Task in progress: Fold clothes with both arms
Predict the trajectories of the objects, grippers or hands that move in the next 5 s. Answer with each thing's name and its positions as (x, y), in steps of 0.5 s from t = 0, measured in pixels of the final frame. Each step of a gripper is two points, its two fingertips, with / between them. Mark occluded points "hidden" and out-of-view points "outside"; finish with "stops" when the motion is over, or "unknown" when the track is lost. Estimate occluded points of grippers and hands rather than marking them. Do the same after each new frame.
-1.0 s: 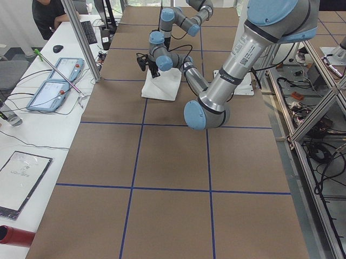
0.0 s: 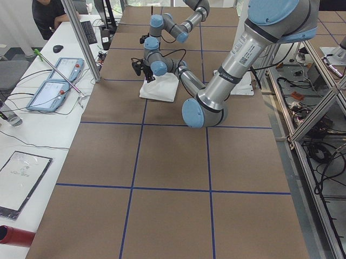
robot's left gripper: (148, 83)/(147, 80) (146, 85)/(141, 76) (144, 87)/(139, 76) (143, 88)/(139, 77) (143, 88)/(140, 77) (142, 87)/(138, 75) (142, 92)/(142, 79) (132, 123)/(138, 110) (123, 160)/(134, 146) (128, 184)/(139, 168) (138, 194)/(147, 176)
robot's right gripper: (152, 66)/(154, 64) (148, 64)/(155, 59) (154, 69)/(158, 64) (155, 76)/(156, 68) (148, 73)/(149, 65) (143, 68)/(144, 60) (135, 45)/(137, 39) (141, 23)/(141, 18) (150, 11)/(149, 6) (159, 8)/(158, 3) (165, 4)/(166, 0)

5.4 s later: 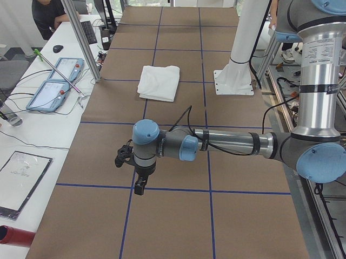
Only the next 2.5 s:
robot's left gripper: (141, 193)/(149, 175) (144, 195)/(152, 176) (147, 190)/(151, 171) (148, 186)/(149, 167) stops

